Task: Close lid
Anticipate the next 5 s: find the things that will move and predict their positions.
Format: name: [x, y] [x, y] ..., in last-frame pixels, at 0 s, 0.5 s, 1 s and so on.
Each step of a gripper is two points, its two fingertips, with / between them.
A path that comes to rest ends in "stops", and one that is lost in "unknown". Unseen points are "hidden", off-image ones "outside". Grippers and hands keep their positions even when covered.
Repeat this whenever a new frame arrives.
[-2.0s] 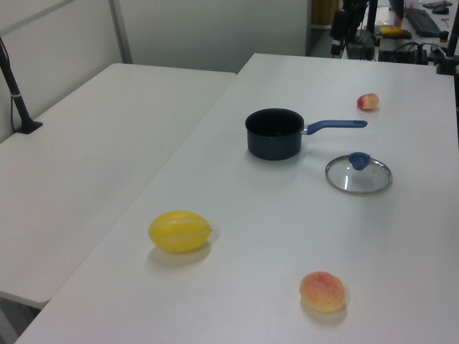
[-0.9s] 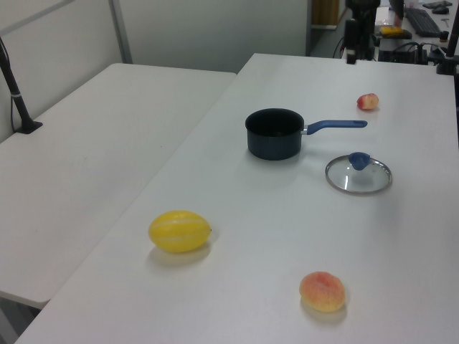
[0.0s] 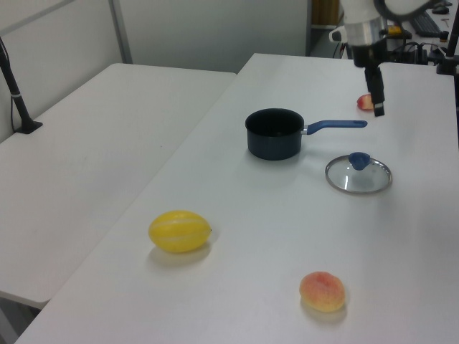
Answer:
glass lid with blue knob: [359, 173] [359, 173] [359, 173] [359, 173] [359, 173] [359, 173] [359, 169] [345, 148] [325, 115] [305, 95] [292, 104]
gripper: [375, 102]/[378, 117] [364, 133]/[369, 150] [361, 146]/[365, 165] [358, 147]/[362, 166] [357, 156]/[361, 171] [357, 157]/[360, 171] [358, 153]/[360, 167] [344, 128]/[347, 142] [325, 94]/[326, 107] [307, 75]/[304, 86] [294, 90]/[290, 101]

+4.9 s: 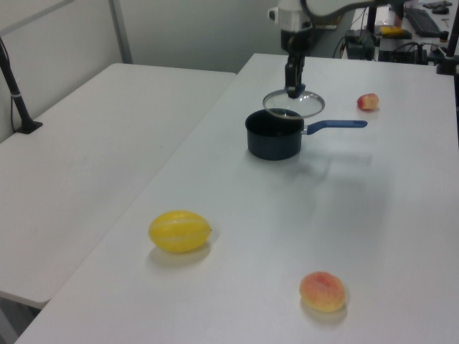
glass lid with blue knob: [293, 103] [281, 111] [275, 117] [275, 117] [274, 117] [275, 119] stops
gripper: [296, 88]/[291, 98] [284, 96]/[279, 106] [278, 102]/[274, 112] [278, 102]/[273, 113] [277, 101]/[272, 112] [278, 104]/[273, 115] [278, 105]/[273, 116] [278, 95]/[271, 112] [306, 61]/[294, 76] [349, 36]/[338, 48] [371, 38]/[360, 48]

